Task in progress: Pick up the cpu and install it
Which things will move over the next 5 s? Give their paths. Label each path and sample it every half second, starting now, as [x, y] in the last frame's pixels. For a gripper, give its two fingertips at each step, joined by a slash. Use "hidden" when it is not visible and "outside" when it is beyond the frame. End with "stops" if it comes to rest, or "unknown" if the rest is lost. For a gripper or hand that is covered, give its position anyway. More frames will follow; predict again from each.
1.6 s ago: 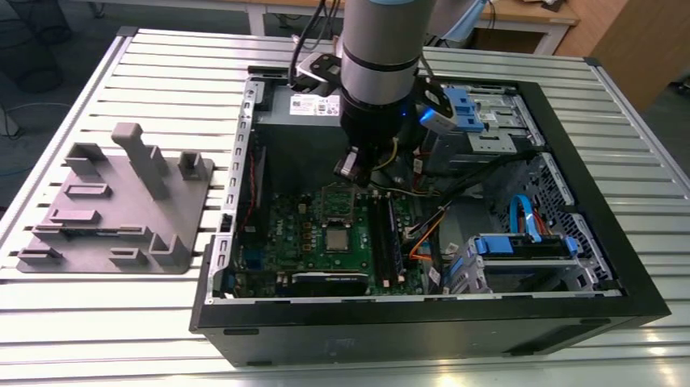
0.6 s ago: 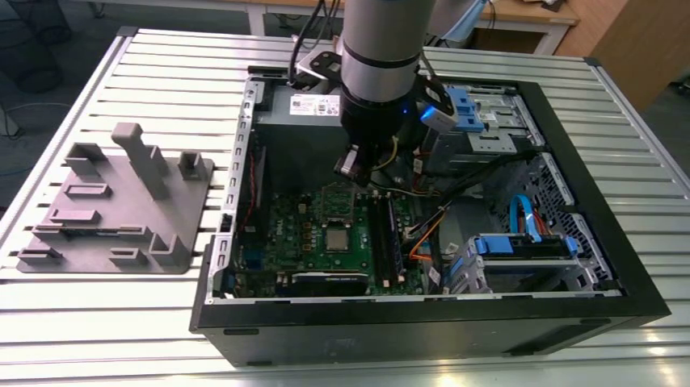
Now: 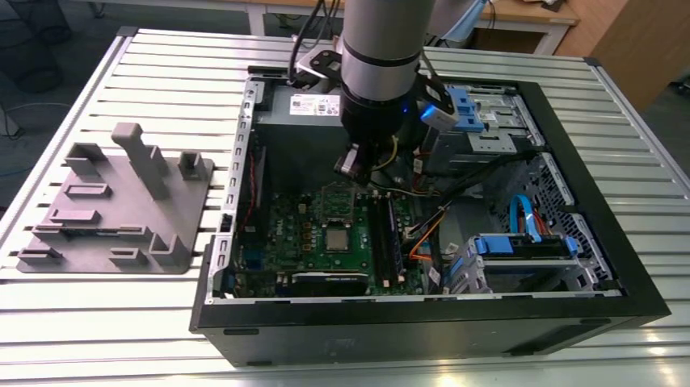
metal CPU socket cover: [337, 202] [337, 202] [337, 202] [337, 203] [337, 208] [337, 213] [336, 217] [336, 223] [336, 228] [336, 233] [336, 239]
gripper: [365, 188]/[365, 189] [365, 188]/[365, 188] [365, 188]/[365, 189] [365, 191]/[365, 191] [366, 196]/[366, 196] [367, 202]/[366, 203] [368, 210]/[368, 210] stops

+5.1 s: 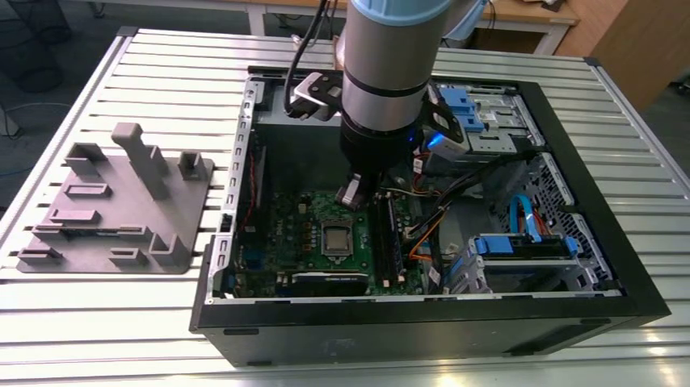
gripper: [368, 215]/[368, 216] [368, 215]/[368, 216] [368, 215]/[368, 216] [363, 217]/[363, 217] [356, 220]/[356, 220] stops

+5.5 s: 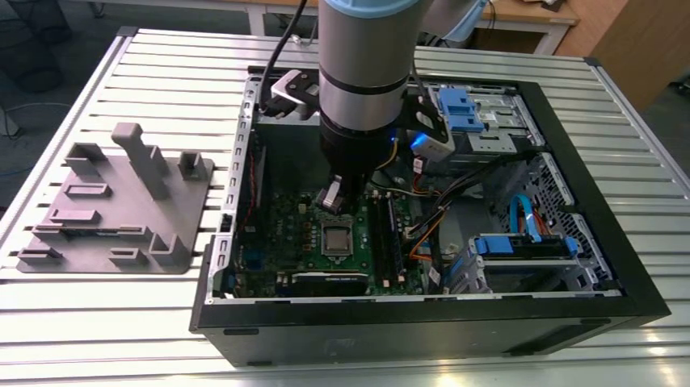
gripper: [354, 218]/[354, 218] [354, 217]/[354, 218] [354, 216]/[354, 216] [356, 216]/[356, 216] [358, 216]/[358, 216] [358, 215]/[358, 216] [357, 206]/[357, 207] [357, 203]/[357, 204] [357, 201]/[357, 201] [358, 198]/[358, 198] [359, 196]/[359, 196]

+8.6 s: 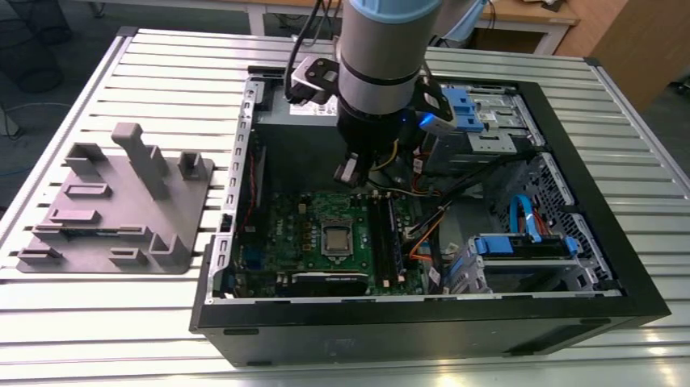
gripper: [362, 189]/[362, 189] [362, 190]/[362, 190] [363, 195]/[363, 195] [363, 200]/[363, 200] [364, 207]/[364, 207] [365, 210]/[364, 210] [365, 210]/[365, 210] [366, 211]/[365, 211] [365, 212]/[365, 212] stops

